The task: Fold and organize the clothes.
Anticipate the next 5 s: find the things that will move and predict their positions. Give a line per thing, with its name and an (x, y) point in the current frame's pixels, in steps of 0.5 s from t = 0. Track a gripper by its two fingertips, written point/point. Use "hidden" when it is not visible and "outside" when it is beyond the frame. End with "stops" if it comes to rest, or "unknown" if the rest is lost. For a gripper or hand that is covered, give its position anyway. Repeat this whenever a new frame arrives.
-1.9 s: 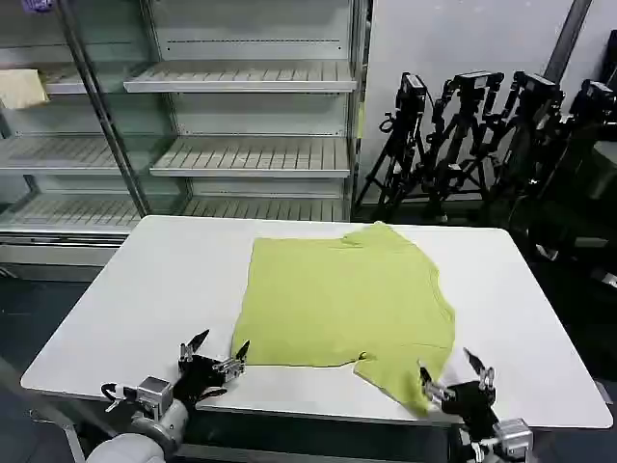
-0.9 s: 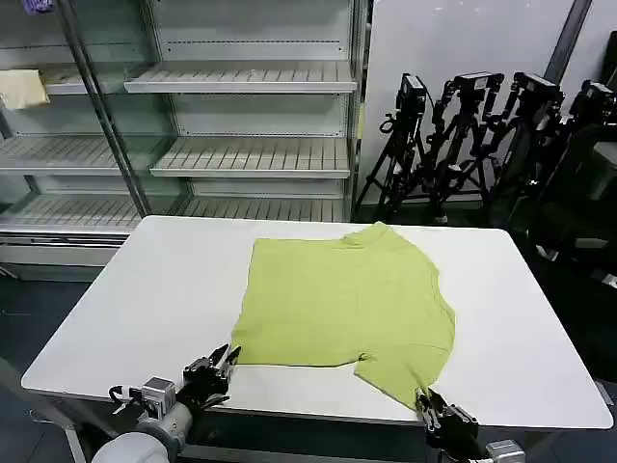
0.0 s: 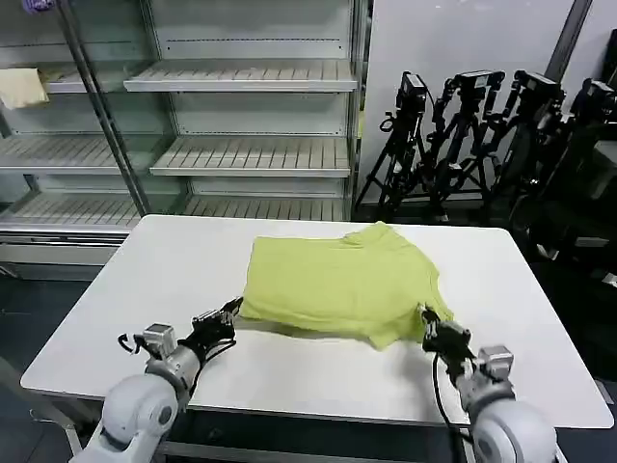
lime green T-shirt: (347, 285) (343, 279) (343, 279) (343, 279) (342, 285) (338, 304) (335, 317) stops
robot's left gripper: (241, 299)/(241, 299) (230, 284)/(259, 285) (228, 289)/(256, 291) (244, 310)/(245, 310) (244, 322)/(244, 322) (203, 347)/(237, 356) (197, 315)/(232, 326) (221, 272)/(250, 279) (221, 260)/(249, 265) (238, 266)/(238, 266) (243, 270)/(243, 270)
robot's right gripper: (417, 289)/(417, 289) (399, 276)/(430, 271) (418, 288)/(443, 284) (435, 312)/(435, 312) (430, 327)/(430, 327) (421, 362)/(456, 353) (421, 313)/(458, 305) (383, 249)/(414, 245) (371, 239)/(398, 236) (380, 246)/(380, 246) (375, 246)/(375, 246)

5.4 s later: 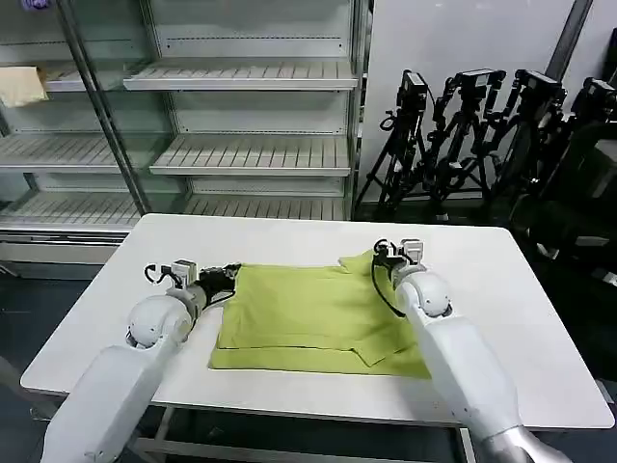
lime green T-shirt: (330, 316) (330, 322) (329, 332) (328, 333) (328, 334) (328, 335) (328, 335) (319, 335) (279, 334) (262, 333) (261, 333)
robot's left gripper: (239, 264)/(239, 265) (233, 279)/(233, 279) (231, 300)/(231, 300) (228, 302)/(229, 302) (212, 304)/(243, 313) (214, 322)/(239, 323) (230, 329)/(230, 329) (235, 328)/(236, 327) (165, 304)/(165, 304) (184, 279)/(185, 279) (180, 287)/(180, 287)
robot's right gripper: (378, 241)/(378, 241) (386, 258)/(386, 258) (397, 286)/(397, 286) (402, 298)/(402, 298) (394, 310)/(428, 303) (398, 314)/(434, 307) (400, 320)/(435, 312) (399, 323)/(434, 315) (398, 323)/(433, 315) (407, 321)/(443, 314) (411, 321)/(447, 313)

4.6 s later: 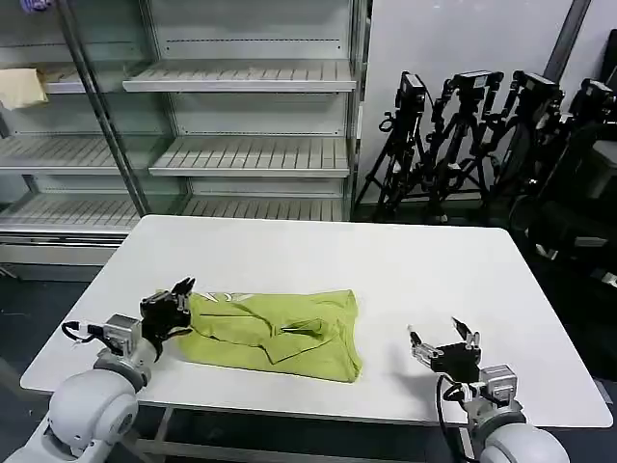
lime green T-shirt: (264, 333) (260, 333) (251, 333) (251, 333) (251, 333) (244, 332) (209, 326) (193, 320) (221, 319) (237, 321) (237, 324)
robot's left gripper: (190, 281)/(191, 281) (161, 285)/(185, 291) (136, 293)/(171, 299) (139, 304)/(173, 306) (164, 313)/(165, 313) (164, 316)/(164, 316) (144, 308)/(145, 308) (103, 275)/(103, 275) (203, 275)/(203, 275) (235, 278)/(268, 292) (232, 272)/(267, 282)

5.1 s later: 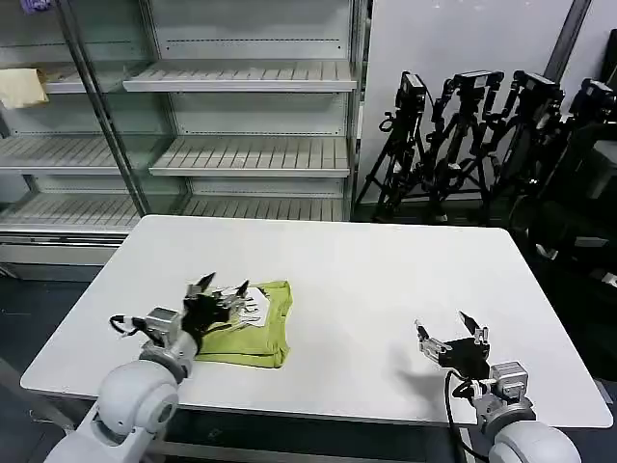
lime green T-shirt: (237, 324) (237, 324) (237, 324) (192, 313) (126, 303) (172, 310) (234, 318) (256, 321) stops
robot's left gripper: (218, 274)/(253, 282) (185, 300)/(207, 301) (197, 313)/(197, 313) (180, 307)/(180, 307) (86, 249)/(86, 249) (197, 288)/(198, 288) (280, 302)/(295, 314) (297, 264)/(332, 279) (213, 241)/(249, 252) (168, 253)/(205, 264) (155, 250)/(193, 262)
robot's right gripper: (416, 315)/(452, 308) (418, 316)/(454, 308) (419, 314)/(456, 307) (420, 313)/(457, 306) (422, 313)/(459, 306) (425, 314)/(463, 307) (428, 299)/(467, 291) (426, 266)/(464, 257) (413, 257)/(450, 248) (398, 255)/(435, 246) (394, 257)/(430, 248)

